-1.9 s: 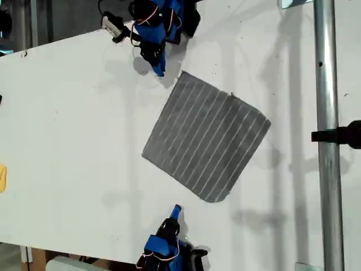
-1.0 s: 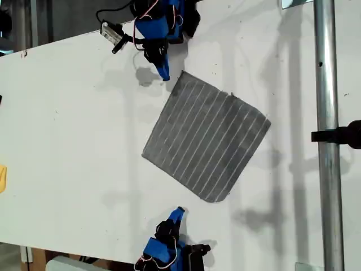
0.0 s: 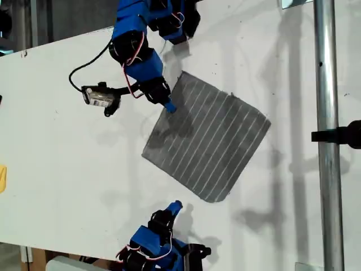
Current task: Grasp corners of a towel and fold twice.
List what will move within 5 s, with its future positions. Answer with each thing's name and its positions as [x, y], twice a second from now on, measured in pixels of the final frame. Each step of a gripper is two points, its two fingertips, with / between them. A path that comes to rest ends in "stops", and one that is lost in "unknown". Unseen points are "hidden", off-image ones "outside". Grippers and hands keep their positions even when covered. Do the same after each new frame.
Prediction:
gray striped towel: [205, 137] [205, 137] [203, 140] [181, 141] [171, 134] stops
robot's left gripper: [179, 203]/[179, 203] [181, 203]/[181, 203] [183, 201]/[183, 201] [184, 201]/[184, 201] [183, 200]/[183, 200] [182, 200]/[182, 200] [182, 199]/[182, 199] [183, 198]/[183, 198] [184, 198]/[184, 198] [185, 198]/[185, 198] [177, 195]/[184, 187]
robot's right gripper: [171, 112]/[171, 111] [182, 114]/[182, 114] [183, 113]/[183, 113] [155, 121]/[155, 121] [158, 117]/[158, 116] [167, 101]/[167, 101] [183, 91]/[171, 75] [197, 90]/[186, 75] [202, 96]/[195, 86] [202, 101]/[202, 101] [202, 101]/[202, 101]

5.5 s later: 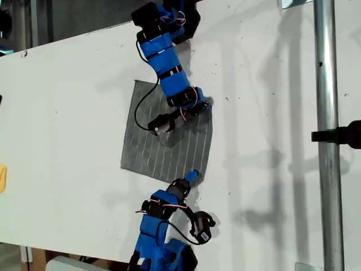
gray striped towel: [169, 134] [169, 134] [169, 134] [173, 137] [165, 133] [160, 130] [161, 129] [162, 130] stops
robot's left gripper: [187, 183]/[195, 173] [195, 186]/[202, 175] [195, 185]/[195, 184] [190, 190]/[190, 189] [158, 179]/[158, 178] [132, 164]/[133, 163] [142, 167]/[143, 166] [159, 171]/[159, 171] [152, 181]/[155, 173] [160, 202]/[162, 193] [192, 211]/[194, 203]
robot's right gripper: [202, 101]/[202, 101] [202, 101]/[202, 101] [202, 103]/[202, 102] [208, 110]/[208, 110] [168, 99]/[168, 99] [141, 94]/[141, 94] [166, 86]/[166, 86] [181, 93]/[181, 93] [172, 82]/[167, 64] [176, 60]/[180, 33] [179, 63]/[185, 34]

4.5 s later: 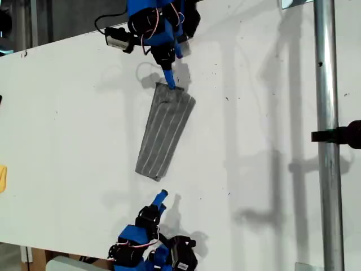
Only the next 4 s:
gray striped towel: [164, 129] [164, 129] [164, 130] [164, 126] [165, 113] [165, 111] [161, 122] stops
robot's left gripper: [164, 203]/[166, 194] [192, 211]/[194, 204] [195, 212]/[197, 206] [195, 214]/[195, 210] [191, 212]/[192, 209] [192, 212]/[192, 209] [192, 212]/[191, 208] [190, 212]/[189, 206] [188, 210]/[192, 209]
robot's right gripper: [177, 60]/[181, 32] [178, 65]/[184, 36] [171, 81]/[176, 58] [167, 95]/[169, 86] [166, 71]/[166, 70] [148, 117]/[148, 116] [124, 130]/[129, 120] [155, 82]/[155, 82] [165, 73]/[166, 72]

